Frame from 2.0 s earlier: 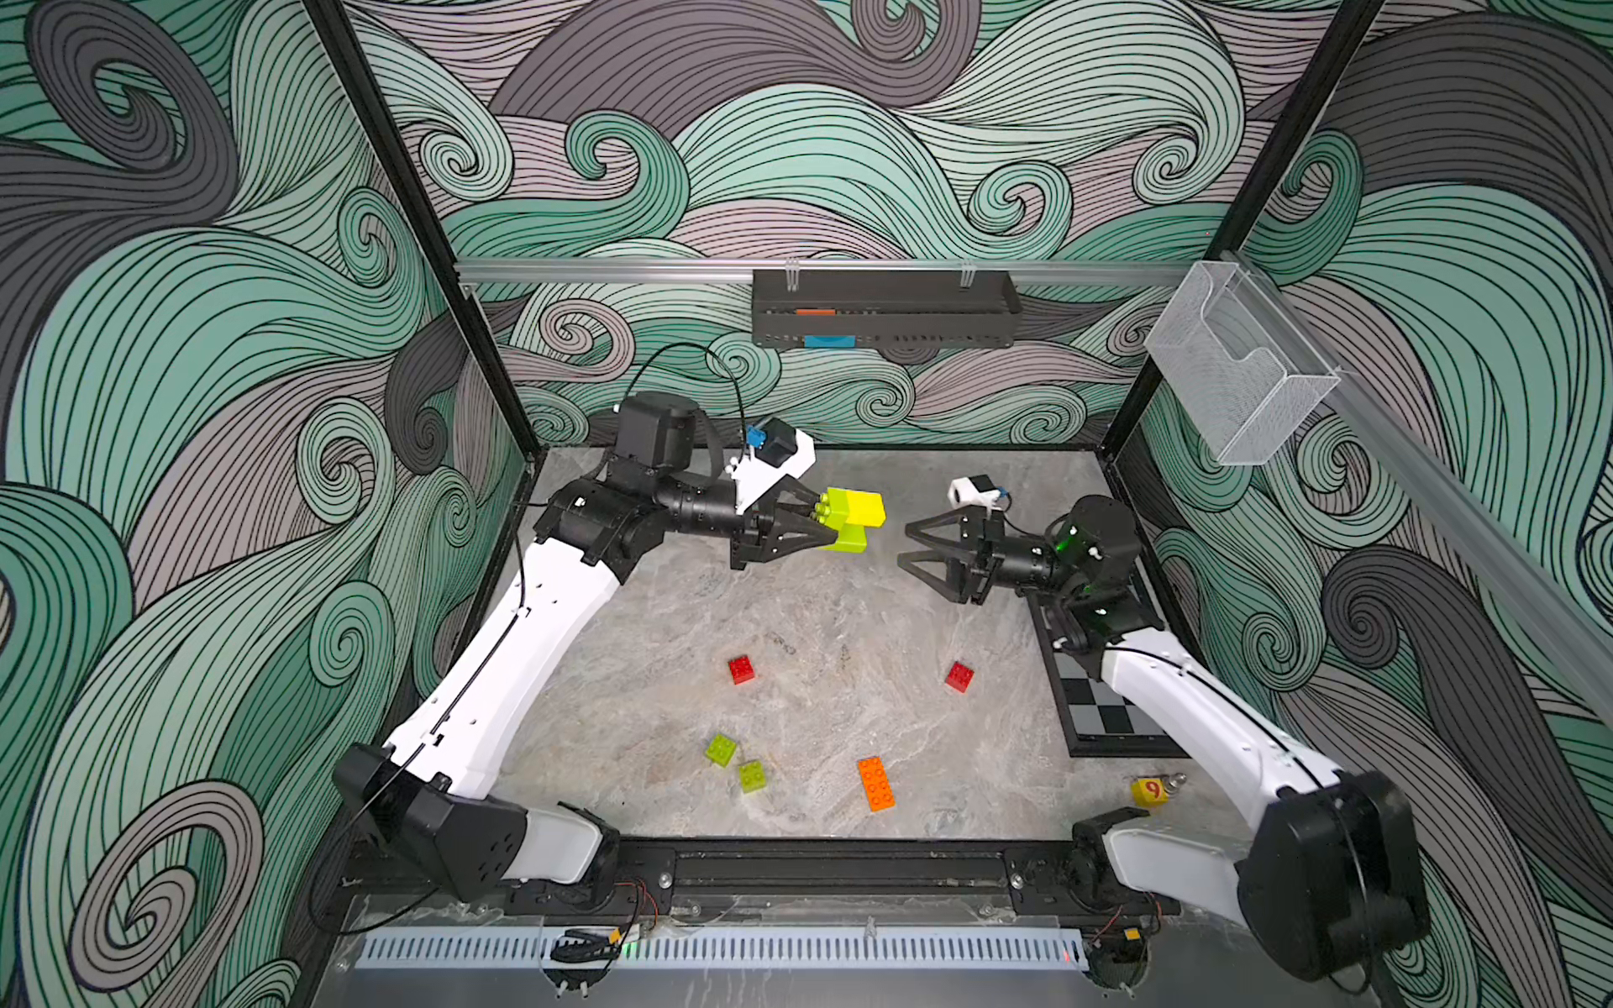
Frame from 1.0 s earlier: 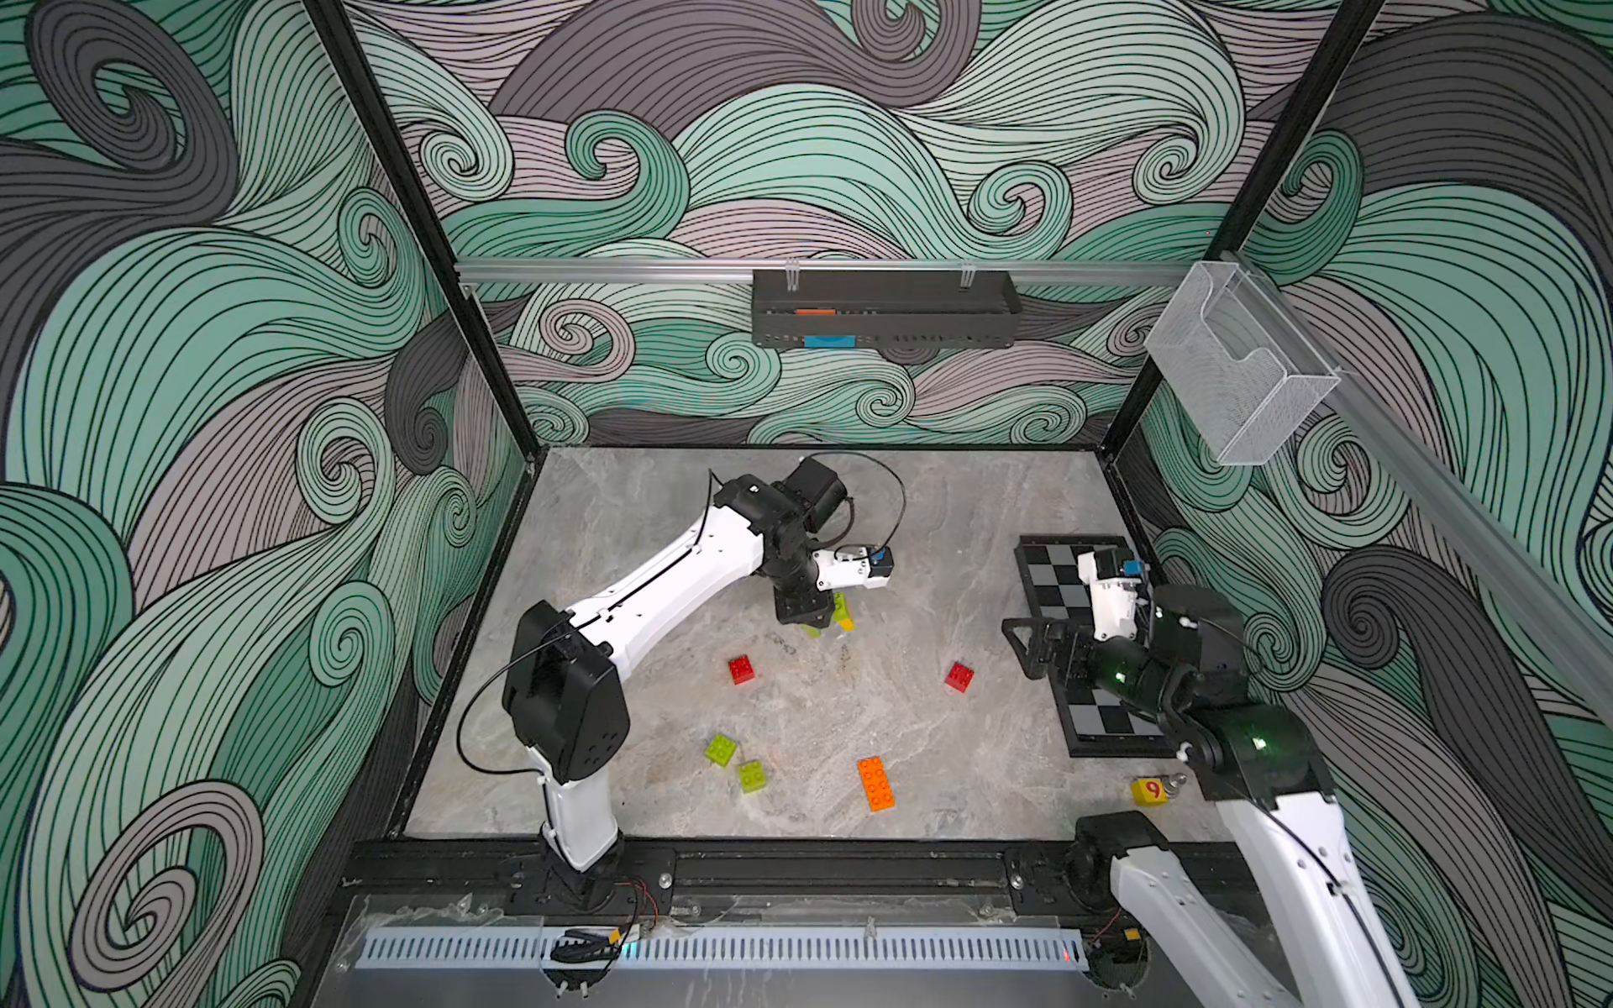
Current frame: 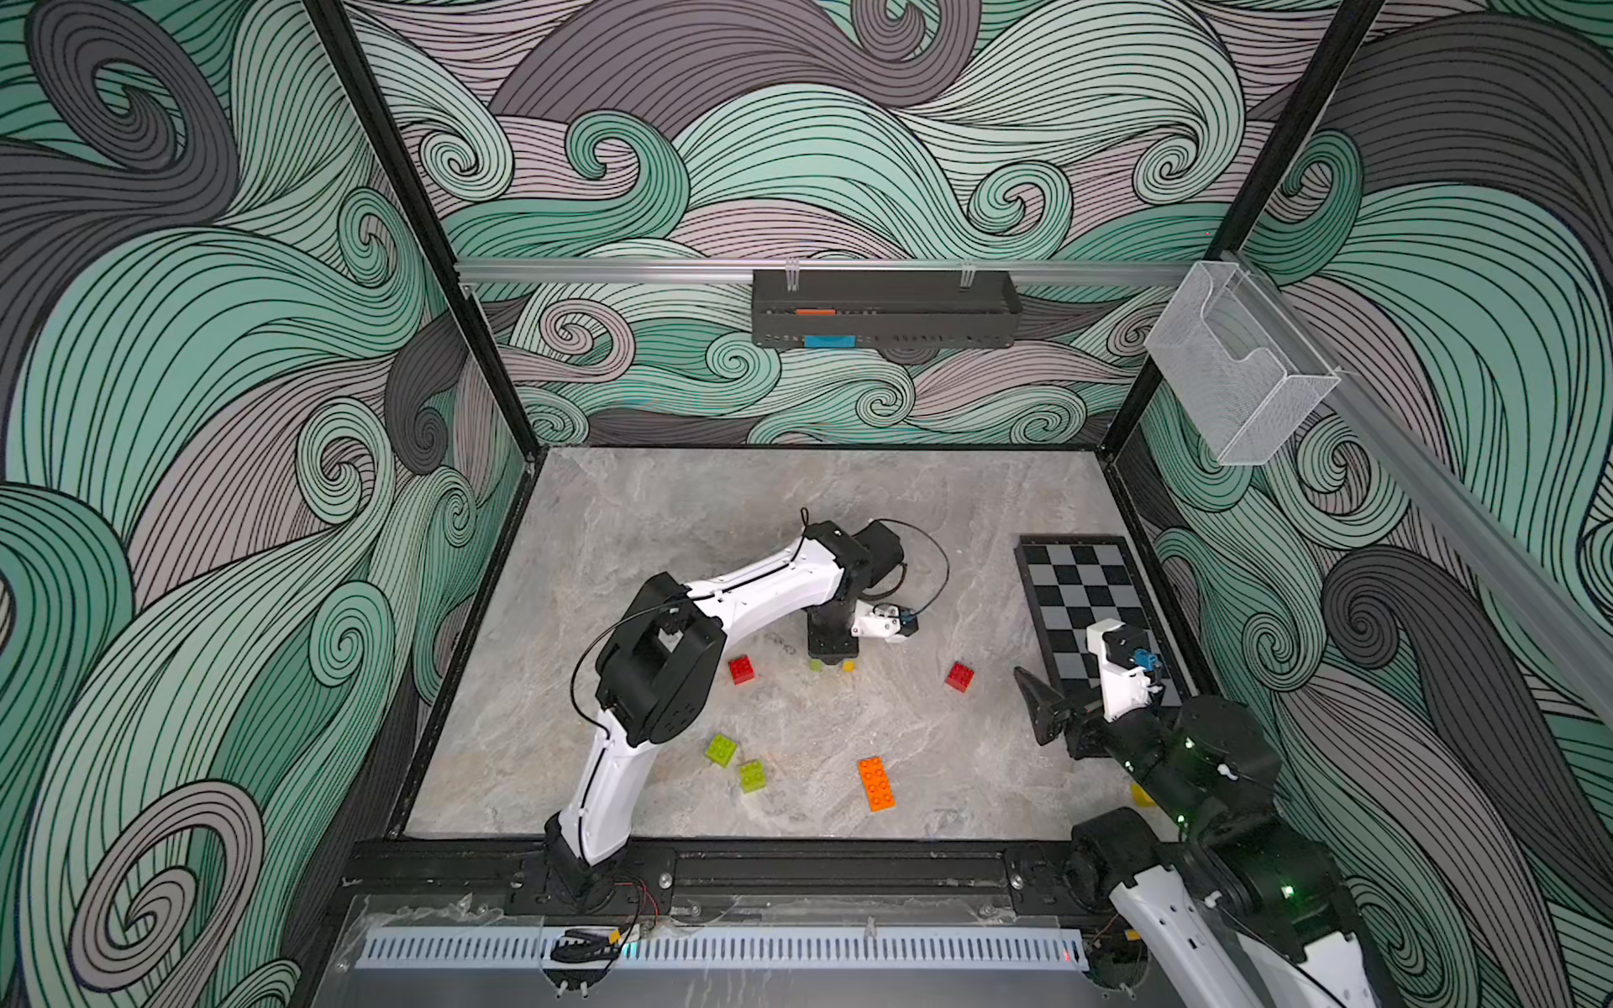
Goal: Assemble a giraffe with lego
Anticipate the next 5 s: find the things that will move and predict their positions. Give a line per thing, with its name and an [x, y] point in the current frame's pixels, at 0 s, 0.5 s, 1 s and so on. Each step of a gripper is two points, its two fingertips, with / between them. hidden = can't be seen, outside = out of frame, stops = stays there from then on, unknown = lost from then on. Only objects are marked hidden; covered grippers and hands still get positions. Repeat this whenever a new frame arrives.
small red lego brick: [958, 675] [958, 675] [958, 675] [958, 675] [958, 675] [958, 677] [958, 678] [958, 680] [945, 665] [867, 620] [833, 630]
robot's left gripper: [830, 640]/[832, 661] [832, 639]/[834, 667] [833, 599]/[839, 656] [757, 594]/[786, 657] [705, 621]/[747, 673] stops
robot's right gripper: [1015, 670]/[1082, 642] [1014, 670]/[1081, 641] [1013, 667]/[1080, 640] [1001, 626]/[1067, 614] [985, 637]/[1040, 649] [962, 658]/[1011, 674] [948, 664]/[987, 679] [948, 669]/[975, 679] [938, 655]/[958, 661] [859, 607]/[879, 609] [814, 621]/[834, 619]

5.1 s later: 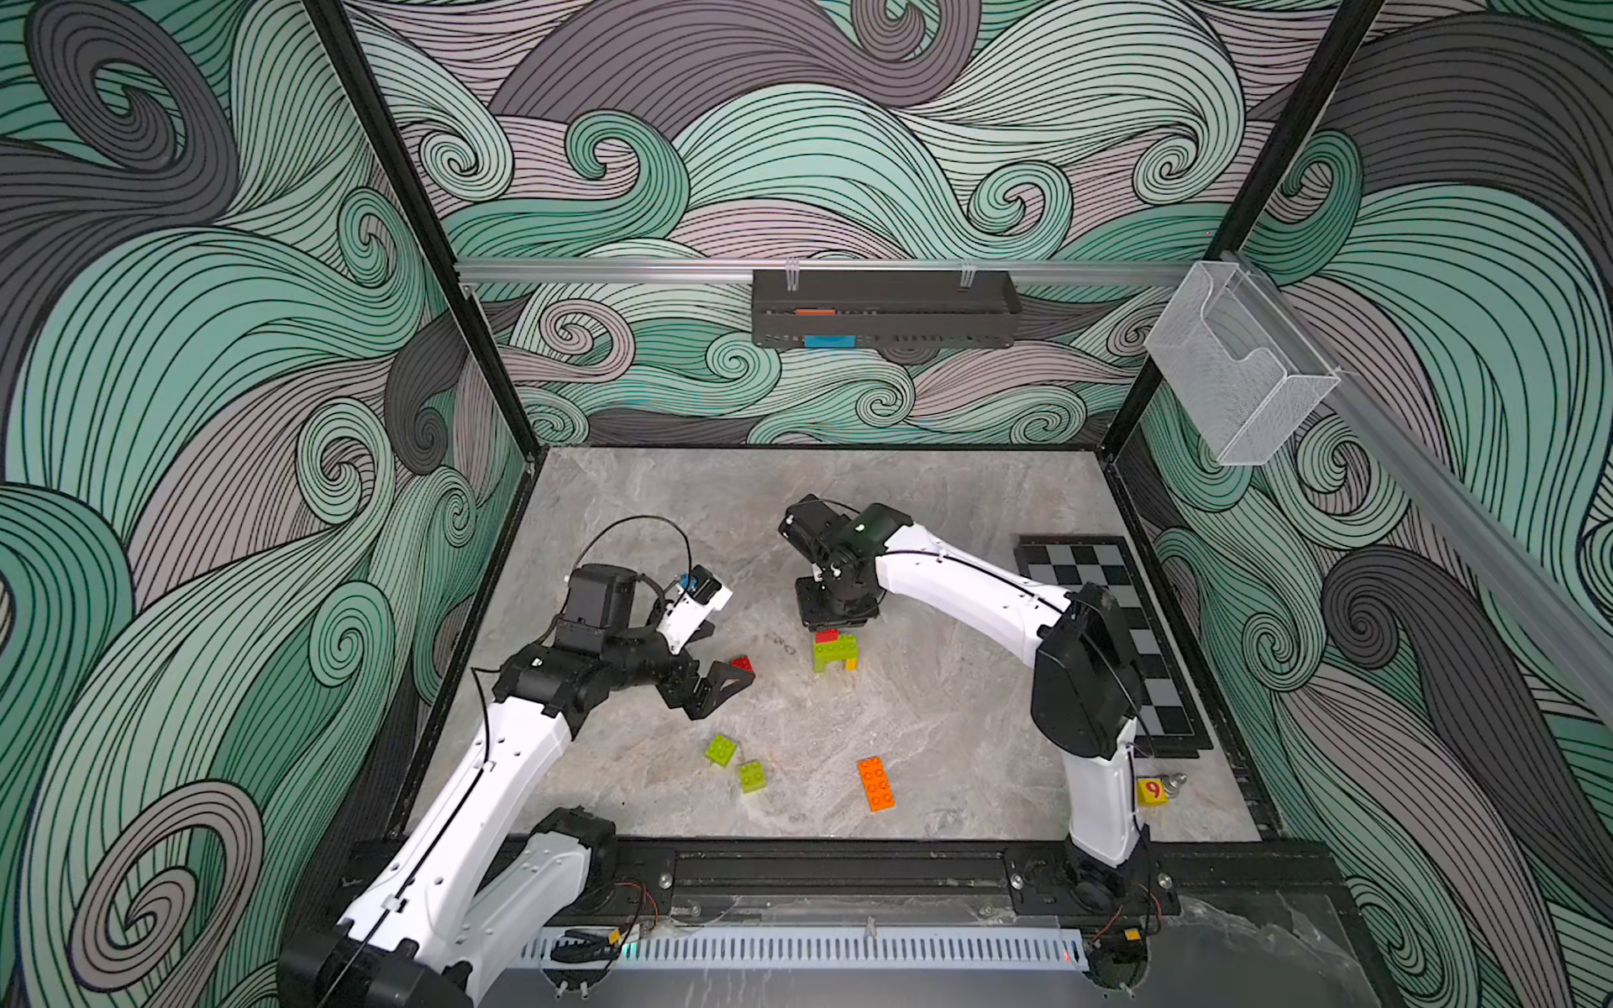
lime green and yellow lego assembly: [834, 653] [834, 655] [834, 658] [834, 658] [834, 658] [834, 658] [836, 659] [840, 660] [842, 660] [863, 666] [881, 672]
small red lego brick: [827, 633] [824, 645] [824, 648] hidden hidden hidden hidden hidden hidden hidden [875, 665]
robot's right gripper: [814, 624]/[834, 621] [815, 635]/[836, 632] [812, 638]/[833, 635] [813, 638]/[834, 636] [813, 639]/[833, 637] [812, 641]/[832, 639] [817, 646]/[837, 644] [823, 648]/[843, 645] [822, 648]/[842, 644] [833, 653]/[856, 648] [850, 670]/[887, 660]

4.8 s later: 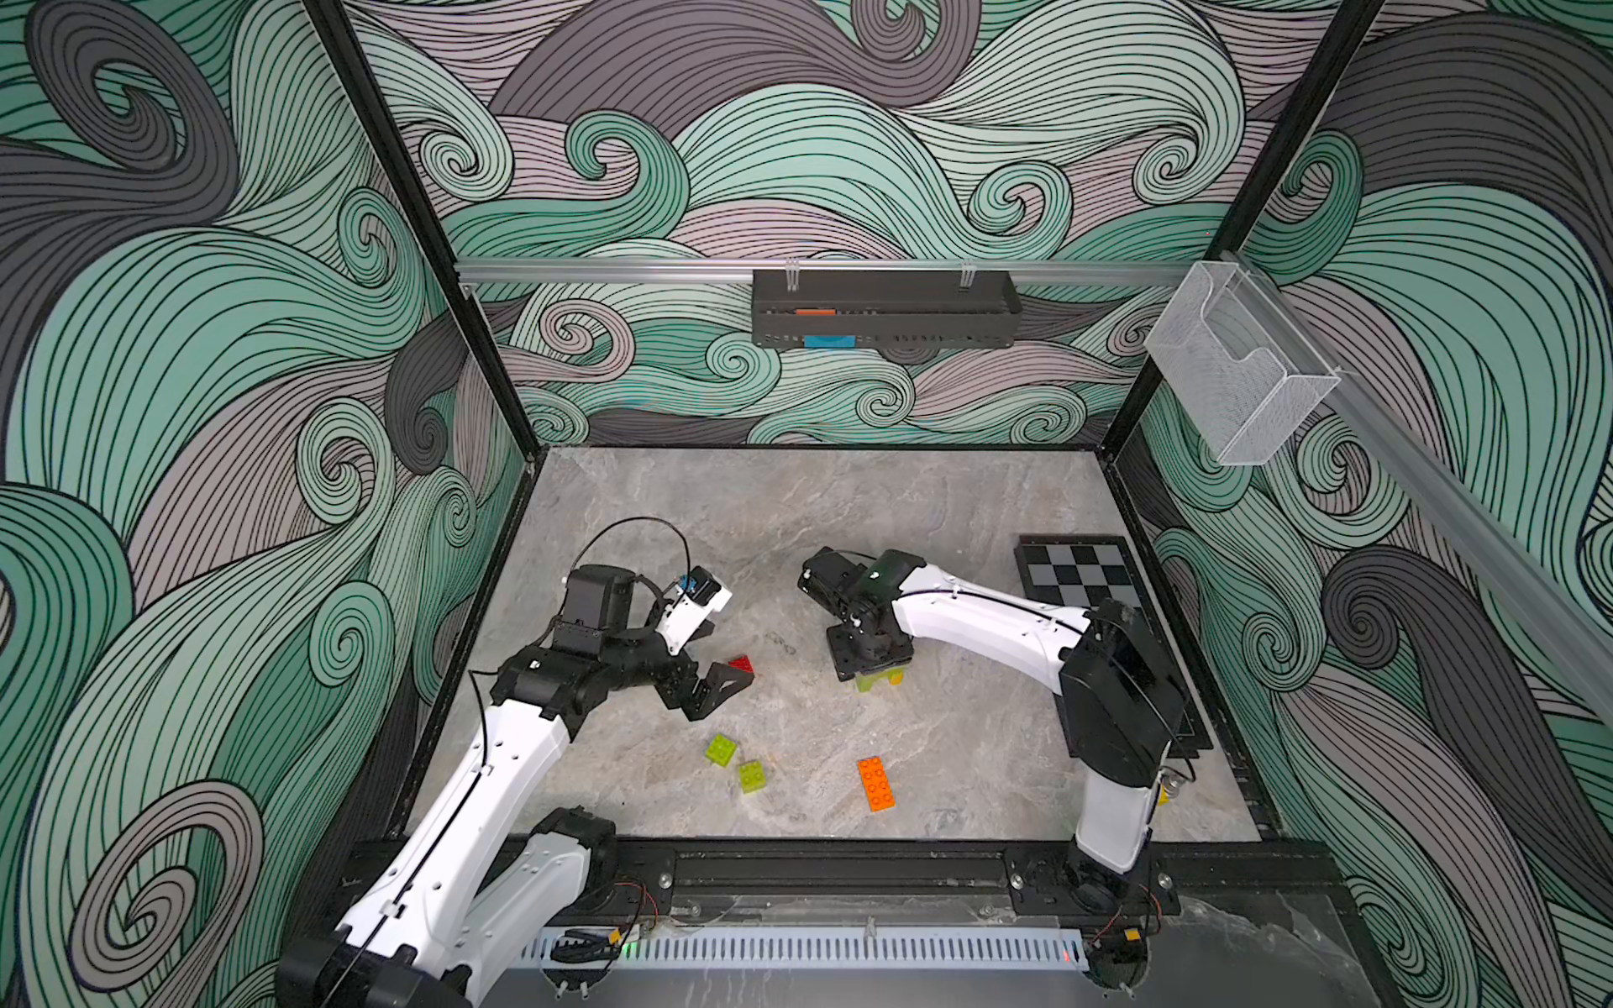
small lime green lego brick: [751, 774] [751, 774] [751, 774] hidden hidden hidden [784, 751] hidden hidden hidden hidden
robot's left gripper: [712, 629]/[749, 678] [710, 628]/[748, 676] [645, 607]/[702, 634] [600, 591]/[667, 602] [609, 591]/[675, 605] [617, 592]/[682, 607] [622, 591]/[686, 608] [626, 591]/[688, 609] [627, 591]/[689, 610] [628, 591]/[691, 610] [655, 597]/[710, 627]
robot's right gripper: [848, 668]/[883, 658] [846, 642]/[885, 632] [780, 732]/[828, 695] [748, 794]/[784, 747] [748, 774]/[781, 738] [768, 764]/[794, 740] [768, 754]/[795, 731] [773, 760]/[796, 740] [775, 758]/[793, 743] [776, 758]/[793, 744] [802, 728]/[821, 717]

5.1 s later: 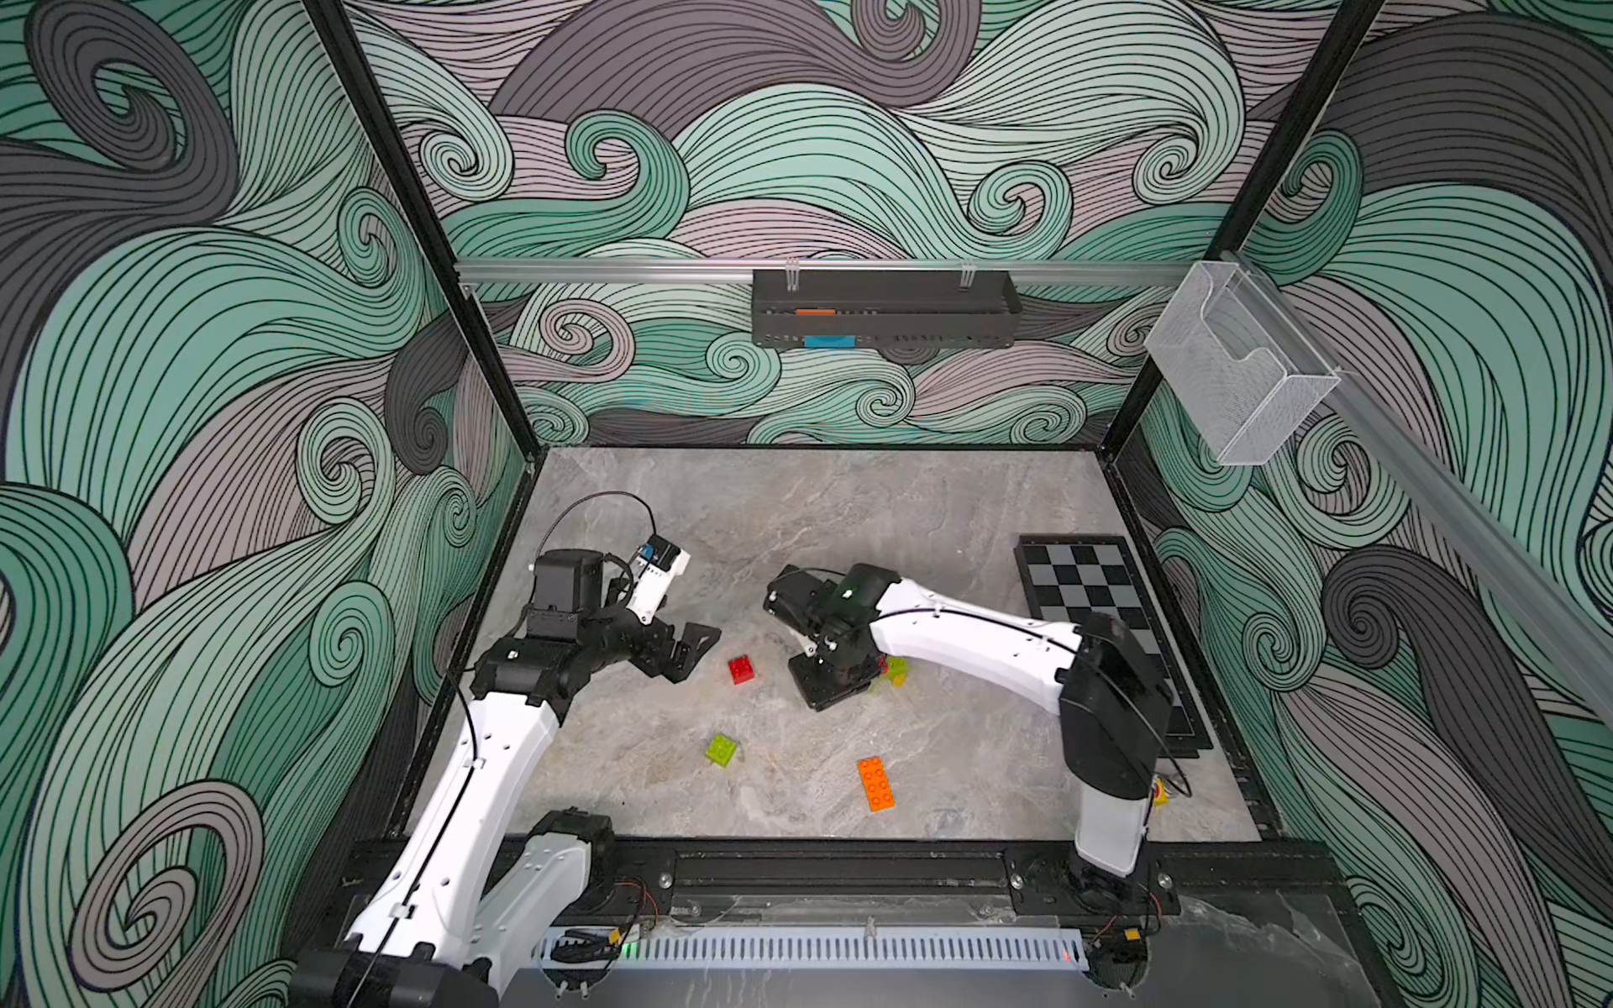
robot's left gripper: [666, 600]/[717, 634] [694, 622]/[733, 669] [698, 625]/[736, 673] [696, 624]/[735, 672] [696, 625]/[735, 673] [696, 625]/[735, 673] [696, 625]/[735, 673] [695, 625]/[734, 673] [692, 624]/[732, 670] [686, 622]/[728, 667] [679, 619]/[723, 664]
robot's right gripper: [813, 705]/[832, 696] [860, 659]/[881, 654] [868, 658]/[889, 652] [868, 654]/[887, 648] [869, 660]/[889, 653] [869, 661]/[888, 655] [870, 663]/[889, 656] [869, 665]/[897, 654] [841, 624]/[884, 608] [745, 657]/[793, 632] [724, 676]/[762, 659]

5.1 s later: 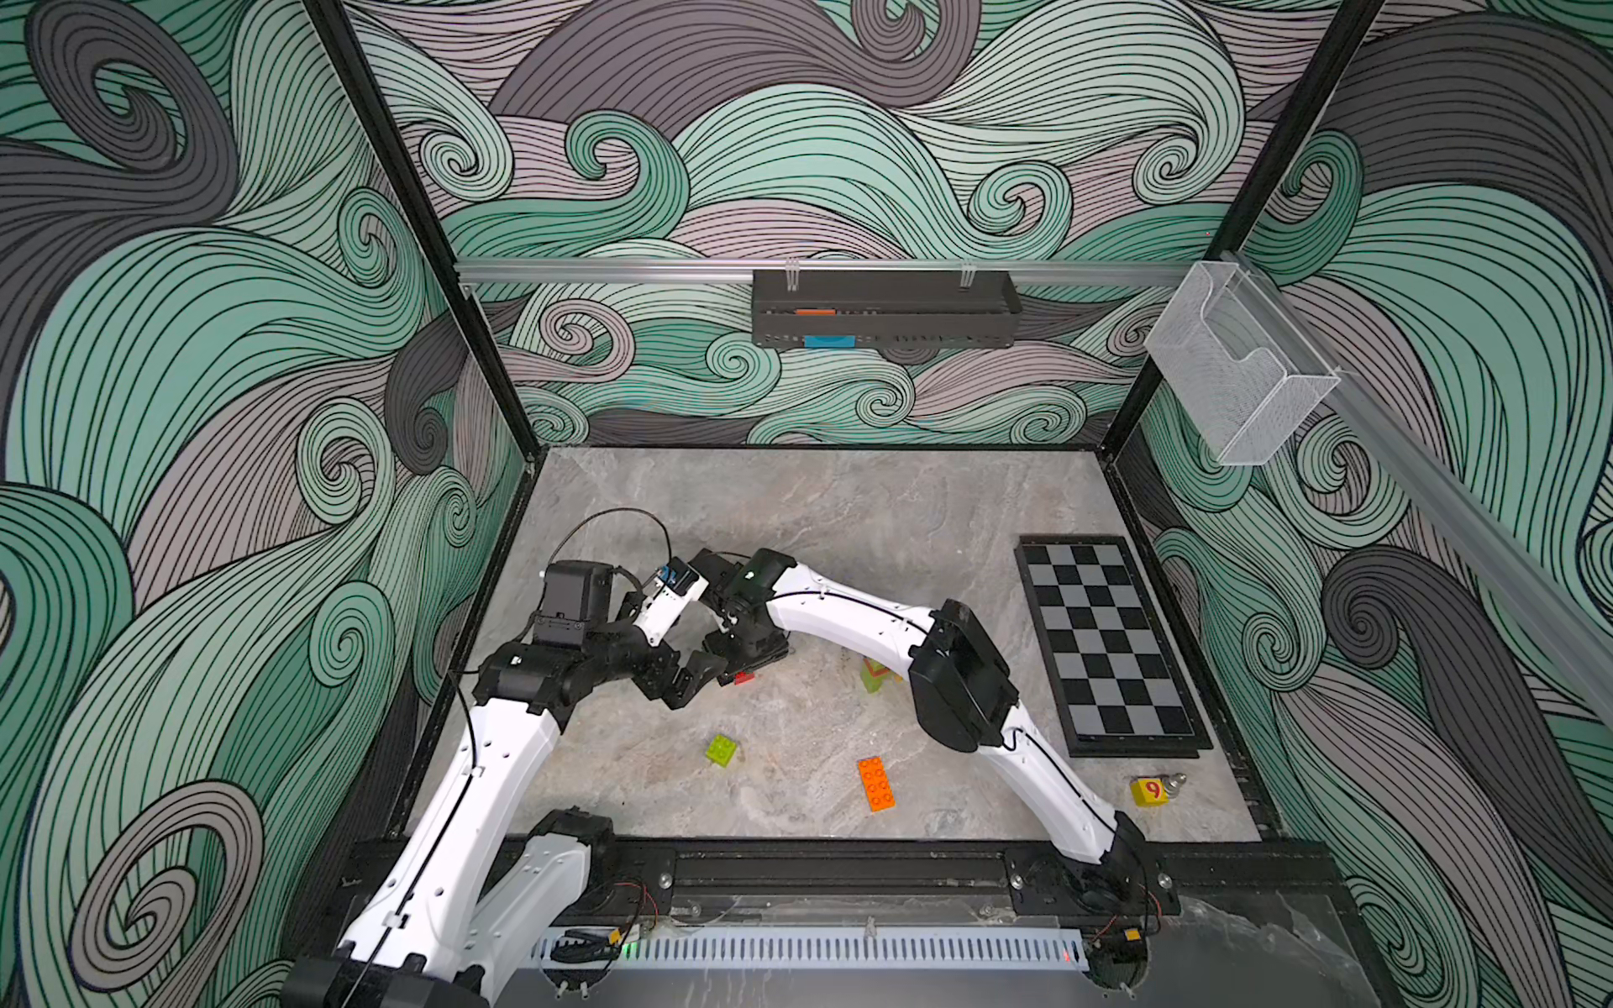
small red lego brick: [741, 670] [741, 670] [746, 668] hidden hidden hidden [882, 650] stops
robot's right gripper: [722, 677]/[757, 661] [728, 668]/[755, 656] [735, 669]/[753, 660] [758, 654]/[777, 645] [823, 620]/[843, 611] [862, 637]/[882, 629] [875, 648]/[895, 640] [871, 648]/[891, 640] stops

